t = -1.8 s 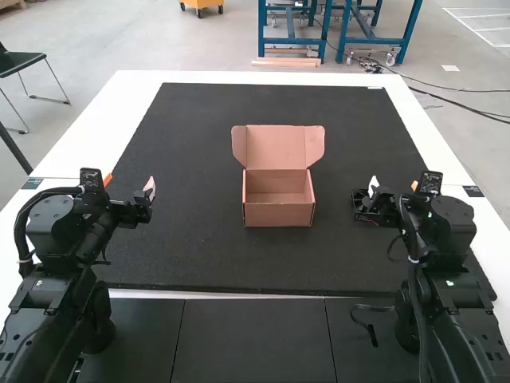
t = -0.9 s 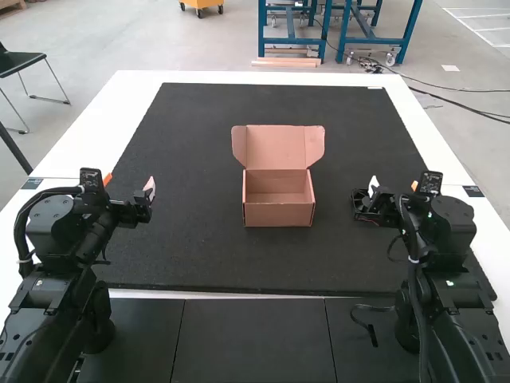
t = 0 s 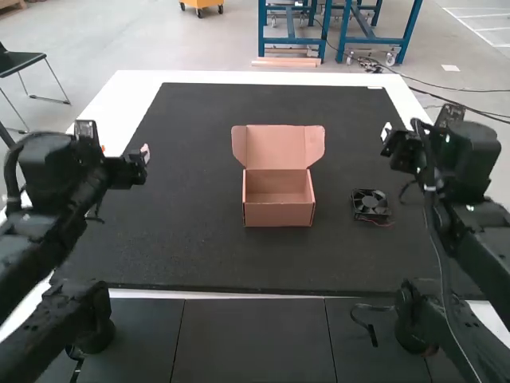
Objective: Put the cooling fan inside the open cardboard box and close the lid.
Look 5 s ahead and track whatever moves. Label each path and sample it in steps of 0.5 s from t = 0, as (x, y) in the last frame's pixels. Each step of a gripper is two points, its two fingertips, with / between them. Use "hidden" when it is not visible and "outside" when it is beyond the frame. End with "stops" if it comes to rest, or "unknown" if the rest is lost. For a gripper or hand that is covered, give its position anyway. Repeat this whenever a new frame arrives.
robot's left gripper: (104, 153)/(144, 151) (122, 119)/(160, 120) (168, 144)/(201, 152) (187, 112)/(220, 125) (194, 117)/(226, 129) (194, 118)/(227, 129) (194, 119)/(226, 129) (192, 138)/(224, 150) stops
robot's right gripper: (388, 130)/(427, 138) (393, 123)/(435, 132) (389, 152)/(429, 157) (380, 158)/(417, 162) (393, 171)/(429, 173) (389, 190)/(423, 191) (385, 190)/(417, 192) (383, 196)/(414, 198) (382, 198)/(413, 200) (383, 202)/(415, 204) (386, 208)/(406, 210)

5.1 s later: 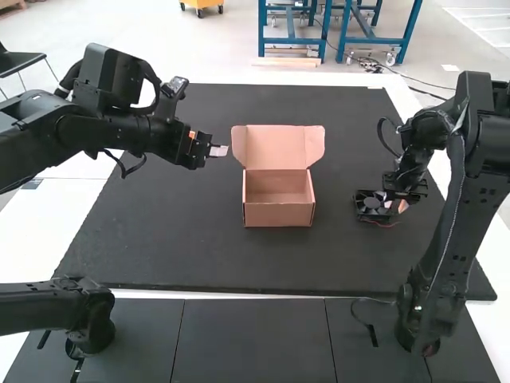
black cooling fan: (373, 206) (373, 207) (375, 189) (353, 191) (314, 197) (282, 199) (271, 191) (274, 185) (275, 186) (275, 186) (275, 191)
robot's left gripper: (190, 138)/(221, 150) (187, 137)/(220, 149) (184, 147)/(217, 159) (180, 149)/(213, 161) (170, 142)/(205, 151) (170, 139)/(205, 148) (168, 136)/(203, 143) (167, 137)/(203, 144) (166, 146)/(202, 152) (165, 150)/(201, 157) (164, 150)/(199, 157)
robot's right gripper: (388, 209)/(397, 210) (390, 209)/(390, 209) (393, 192)/(393, 192) (371, 195)/(371, 195) (329, 201)/(329, 201) (300, 201)/(300, 201) (287, 191)/(287, 191) (293, 184)/(293, 184) (292, 185)/(292, 185) (293, 184)/(293, 184) (293, 193)/(293, 193)

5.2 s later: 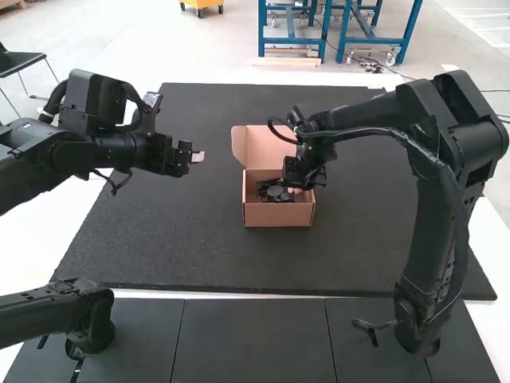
robot's left gripper: (163, 149)/(199, 156) (170, 151)/(205, 157) (180, 133)/(215, 138) (182, 138)/(217, 145) (183, 138)/(217, 144) (190, 135)/(223, 140) (194, 133)/(227, 139) (202, 133)/(234, 138) (213, 138)/(244, 144) stops
robot's right gripper: (290, 191)/(294, 191) (272, 164)/(294, 167) (307, 140)/(333, 138) (318, 134)/(344, 132) (313, 142)/(336, 140) (312, 139)/(334, 138) (312, 136)/(332, 135) (313, 138)/(329, 137) (315, 137)/(325, 137) stops

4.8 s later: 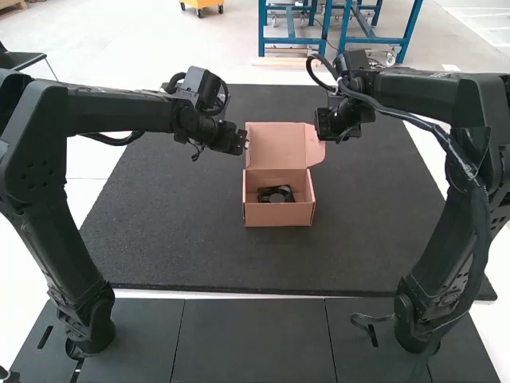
robot's left gripper: (212, 140)/(243, 146) (212, 140)/(243, 146) (212, 141)/(243, 146) (211, 143)/(243, 149) (215, 147)/(246, 154) (212, 145)/(244, 152) (209, 151)/(241, 158) (210, 157)/(241, 165) (207, 163)/(238, 171) (207, 172)/(239, 180) (185, 156)/(218, 162)
robot's right gripper: (319, 138)/(323, 138) (319, 139)/(319, 139) (316, 140)/(316, 140) (311, 142)/(311, 142) (308, 153)/(309, 153) (309, 161)/(309, 161) (308, 174)/(308, 174) (311, 179)/(311, 179) (311, 186)/(311, 186) (306, 190)/(319, 189) (305, 176)/(330, 174)

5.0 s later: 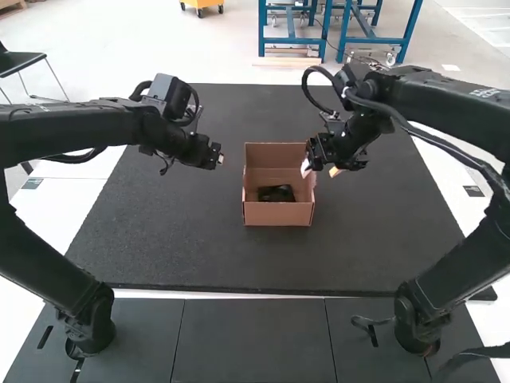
cardboard box with hinged lid: (279, 184) (279, 184) (279, 185) (279, 188) (279, 193) stops
robot's left gripper: (185, 156)/(218, 162) (192, 131)/(226, 136) (213, 121)/(245, 128) (218, 138)/(248, 148) (214, 157)/(244, 168) (214, 165)/(243, 177) (224, 170)/(252, 182) (226, 176)/(254, 188) (223, 167)/(253, 178) (195, 131)/(229, 136) (145, 126)/(181, 127)
robot's right gripper: (305, 176)/(330, 174) (317, 148)/(344, 146) (325, 165)/(352, 163) (325, 166)/(352, 163) (323, 165)/(350, 162) (323, 164)/(350, 162) (324, 167)/(351, 165) (324, 168)/(351, 166) (321, 158)/(348, 156) (323, 127)/(358, 129) (371, 117)/(409, 122)

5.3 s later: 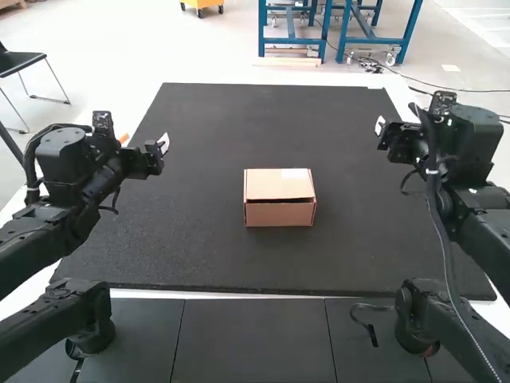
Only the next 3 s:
robot's left gripper: (128, 140)/(164, 140) (117, 156)/(154, 158) (119, 168)/(155, 170) (121, 177)/(157, 179) stops
robot's right gripper: (380, 124)/(420, 127) (373, 151)/(411, 154) (377, 161)/(416, 163) (374, 182)/(412, 185) stops

